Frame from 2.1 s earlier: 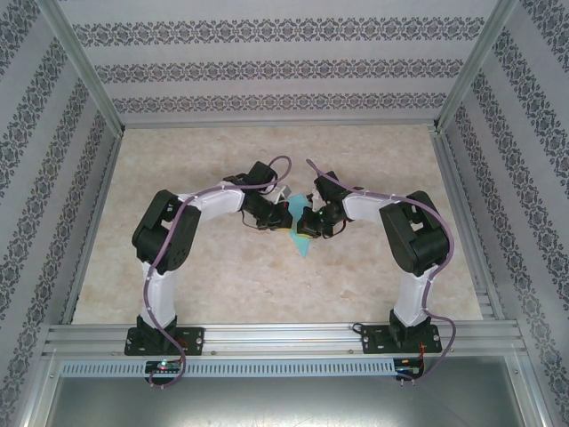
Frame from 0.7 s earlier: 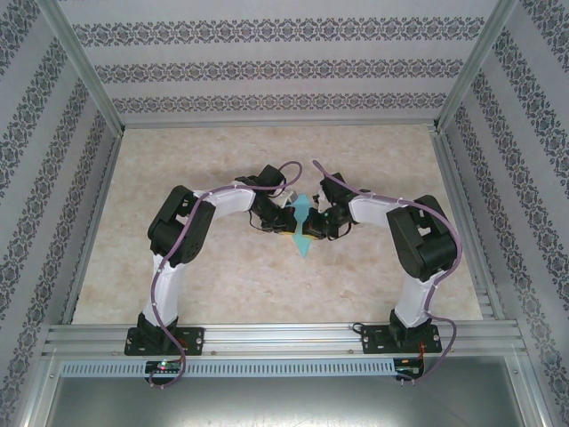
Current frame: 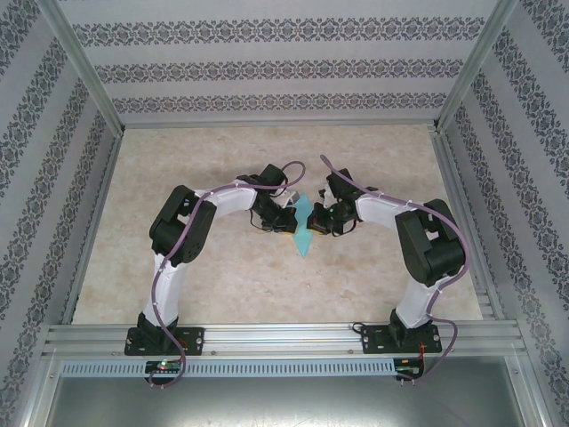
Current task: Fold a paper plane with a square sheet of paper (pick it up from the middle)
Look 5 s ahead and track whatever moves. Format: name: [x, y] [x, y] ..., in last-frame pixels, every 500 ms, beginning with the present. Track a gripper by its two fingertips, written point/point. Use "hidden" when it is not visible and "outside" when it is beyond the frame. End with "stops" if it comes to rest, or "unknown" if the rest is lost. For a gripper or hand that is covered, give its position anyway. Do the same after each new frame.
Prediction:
robot's right gripper: [308, 229]/[308, 229] [308, 228]/[309, 228] [315, 226]/[315, 226] [325, 220]/[325, 220] [304, 230]/[304, 230] [305, 240]/[305, 240] [310, 248]/[310, 248] [300, 246]/[300, 246] [303, 254]/[303, 254] stops

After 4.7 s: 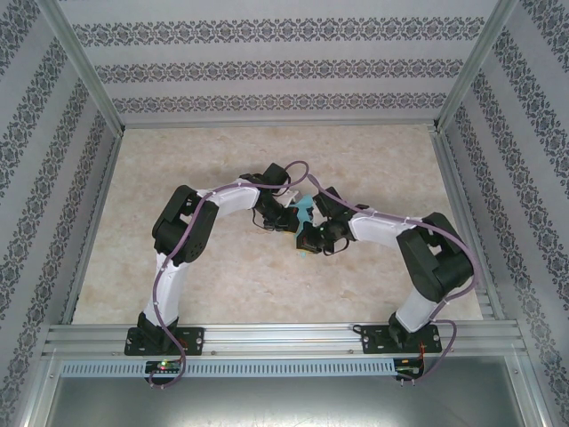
robot's right gripper: [298, 248]/[298, 248] [304, 259]/[304, 259] [315, 227]/[315, 227] [315, 224]/[315, 224] [325, 220]/[325, 220] [326, 219]/[327, 219] [317, 219]/[321, 221] [318, 219]/[323, 222] [315, 218]/[319, 221] [314, 225]/[317, 226] [313, 224]/[314, 225]

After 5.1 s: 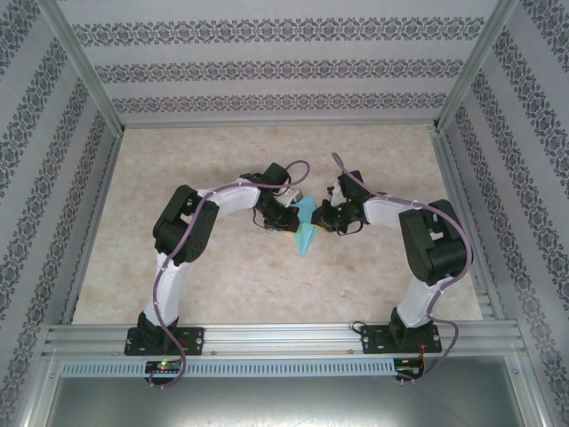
robot's right gripper: [311, 223]/[313, 224] [310, 229]/[313, 231] [313, 230]/[313, 230] [307, 227]/[307, 227] [301, 227]/[302, 227] [302, 230]/[302, 230] [302, 231]/[303, 231] stops

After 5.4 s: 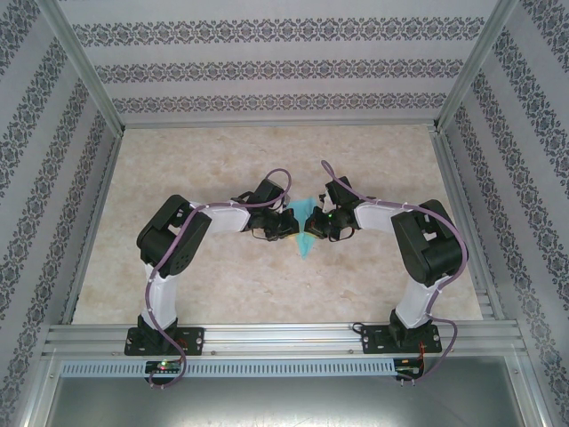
robot's right gripper: [306, 231]/[306, 231] [307, 232]/[307, 232] [307, 233]/[307, 233] [307, 233]/[307, 233] [305, 231]/[305, 231] [300, 231]/[301, 231] [299, 231]/[300, 231] [297, 230]/[301, 232] [297, 228]/[300, 231] stops

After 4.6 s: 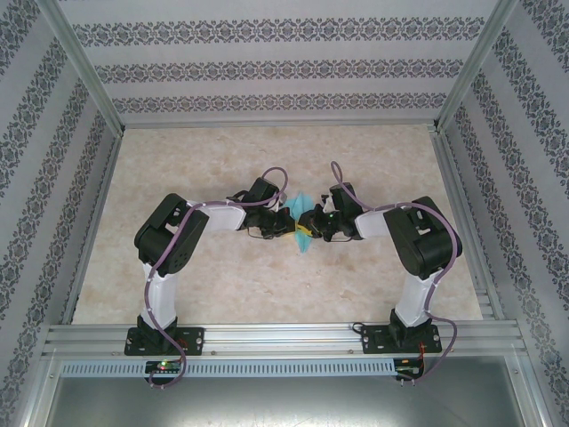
robot's left gripper: [295, 231]/[295, 231] [294, 229]/[294, 229] [287, 215]/[291, 213] [290, 216]/[296, 214] [286, 222]/[293, 219] [286, 222]/[292, 220] [287, 223]/[292, 221] [289, 223]/[290, 223] stops
robot's right gripper: [297, 225]/[299, 228] [296, 223]/[299, 227] [295, 224]/[298, 227] [294, 223]/[298, 227] [294, 224]/[297, 228] [294, 224]/[297, 228] [293, 225]/[297, 228] [293, 225]/[296, 228] [293, 227]/[297, 231] [290, 240]/[294, 243] [293, 243]/[297, 246]

